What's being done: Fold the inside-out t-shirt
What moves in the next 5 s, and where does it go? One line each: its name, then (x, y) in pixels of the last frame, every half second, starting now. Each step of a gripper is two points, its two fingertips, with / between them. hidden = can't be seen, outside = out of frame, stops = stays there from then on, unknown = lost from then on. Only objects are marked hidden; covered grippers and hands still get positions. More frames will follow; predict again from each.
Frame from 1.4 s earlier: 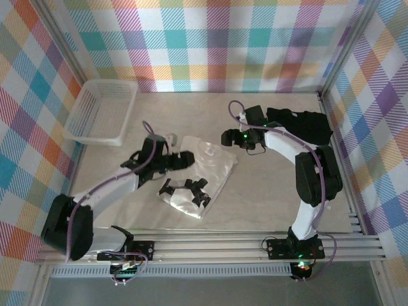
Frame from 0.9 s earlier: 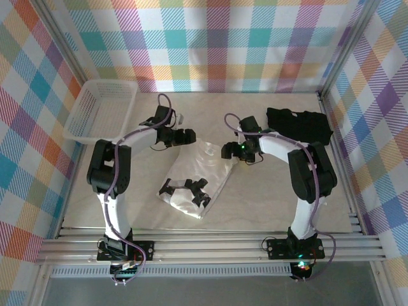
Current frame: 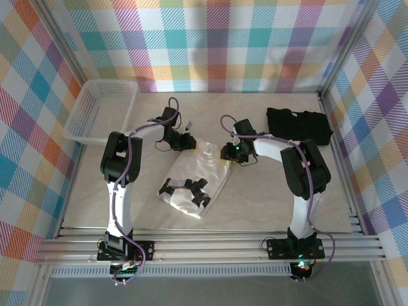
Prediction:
white t-shirt with black print: (198, 177) (196, 168) (205, 111) (205, 132) (205, 154) (205, 167) stops
robot's left gripper: (192, 149)/(196, 148) (188, 139)/(189, 139) (186, 87)/(186, 87) (183, 128)/(183, 128) (187, 158)/(187, 158) (179, 166)/(180, 165) (162, 162)/(174, 160) (176, 172)/(186, 170) (170, 168)/(184, 164) (181, 178)/(188, 175) (184, 176)/(190, 174)
robot's right gripper: (222, 157)/(229, 159) (227, 144)/(228, 144) (228, 85)/(228, 85) (228, 123)/(229, 123) (233, 149)/(233, 149) (223, 148)/(224, 148) (227, 148)/(236, 147) (217, 170)/(223, 170) (218, 163)/(229, 162) (218, 163)/(232, 165) (215, 164)/(220, 165)

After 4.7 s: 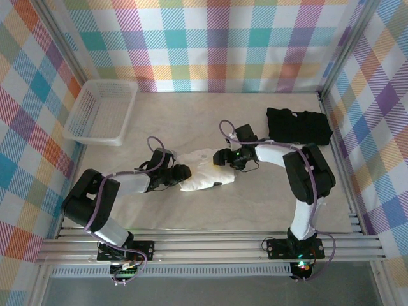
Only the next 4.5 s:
white t-shirt with black print: (205, 170) (207, 167) (248, 130) (281, 111) (294, 118) stops
robot's left gripper: (184, 177)/(190, 174) (180, 176)/(191, 171) (165, 162)/(179, 158) (165, 165)/(179, 162) (166, 167)/(180, 163) (159, 165)/(175, 161) (124, 158)/(147, 151) (115, 158)/(138, 153) (126, 155)/(147, 151) (126, 153)/(147, 149)
robot's right gripper: (214, 164)/(225, 166) (220, 161)/(221, 161) (255, 122)/(256, 122) (285, 97)/(287, 97) (303, 113)/(314, 112) (301, 105)/(323, 102) (272, 136)/(296, 136) (268, 156)/(290, 156) (270, 150)/(291, 150) (269, 148)/(290, 148)

